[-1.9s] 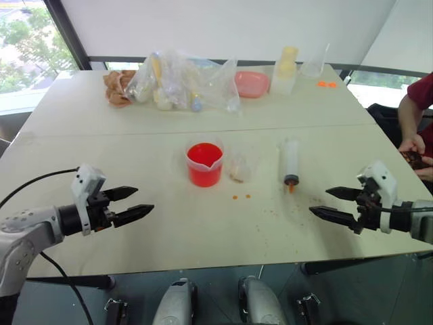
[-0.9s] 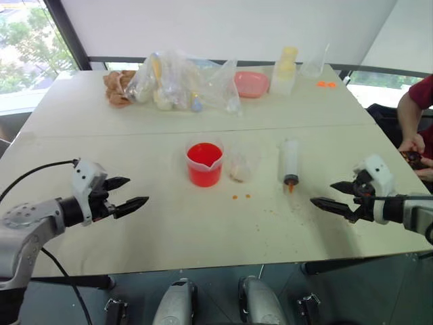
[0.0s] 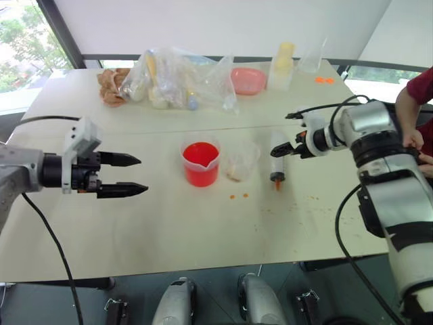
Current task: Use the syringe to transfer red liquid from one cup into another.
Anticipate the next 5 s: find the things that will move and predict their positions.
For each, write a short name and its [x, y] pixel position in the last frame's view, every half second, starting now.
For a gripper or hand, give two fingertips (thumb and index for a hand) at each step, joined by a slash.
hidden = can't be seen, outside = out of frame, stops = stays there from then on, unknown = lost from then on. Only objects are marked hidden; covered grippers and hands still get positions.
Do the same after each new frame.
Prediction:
clear syringe with orange tip: [278, 156] [299, 159] [247, 82] [208, 81] [196, 105] [194, 110] [187, 118] [184, 123] [185, 123] [187, 123] [189, 119]
dark smartphone: [415, 155] [407, 153] [408, 154] [409, 154] [404, 151] stops
left gripper: [141, 162]/[149, 188] [140, 167]/[150, 192] [123, 119]/[140, 139] [136, 100]/[154, 118] [164, 75]/[181, 100] [169, 73]/[185, 98] [166, 67]/[183, 91] [165, 61]/[182, 87] [164, 62]/[182, 89] [175, 70]/[183, 91] [183, 72]/[184, 81]
right gripper: [275, 156]/[270, 154] [287, 156]/[281, 154] [251, 63]/[227, 70] [218, 60]/[189, 68] [205, 87]/[181, 96] [203, 93]/[179, 103] [195, 102]/[172, 110] [191, 109]/[169, 117] [193, 110]/[170, 117] [195, 110]/[173, 117] [198, 108]/[176, 114]
hand on the left: [418, 148]/[408, 152] [413, 146]/[401, 150] [416, 148]/[403, 151] [416, 147]/[404, 151] [412, 144]/[400, 148] [410, 143]/[398, 147] [411, 144]/[398, 147] stops
hand on the right: [419, 156]/[417, 168] [414, 154]/[407, 165] [417, 155]/[410, 167] [417, 155]/[410, 166] [412, 151]/[406, 163] stops

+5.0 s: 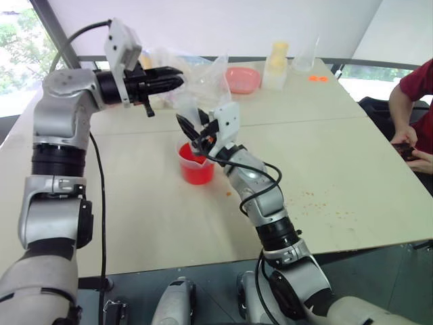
clear syringe with orange tip: [189, 119] [183, 121] [199, 87] [245, 82] [247, 99] [243, 106] [240, 110] [241, 111] [240, 111] [248, 100] [263, 83]
left gripper: [183, 72]/[184, 81] [168, 57]/[177, 80] [150, 100]/[160, 114] [161, 78]/[172, 93] [208, 33]/[220, 51] [232, 37]/[244, 58] [241, 42]/[250, 62] [251, 58]/[252, 68] [245, 67]/[248, 76] [230, 52]/[237, 63] [204, 51]/[215, 66]
right gripper: [198, 108]/[176, 114] [191, 111]/[169, 118] [210, 76]/[184, 79] [259, 72]/[233, 68] [261, 90]/[235, 86] [256, 97]/[231, 95] [251, 101]/[227, 100] [253, 101]/[229, 100] [254, 99]/[228, 99] [264, 87]/[236, 85] [281, 72]/[252, 65]

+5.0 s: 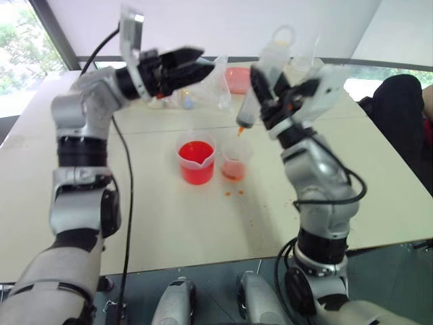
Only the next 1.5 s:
clear syringe with orange tip: [263, 83] [276, 125] [289, 167] [288, 183]
left gripper: [204, 51]/[215, 66] [200, 104]/[210, 122] [195, 157]/[204, 178] [194, 179]/[203, 202]
right gripper: [281, 72]/[252, 65] [283, 115]/[263, 110] [284, 158]/[275, 155] [280, 176]/[275, 174]

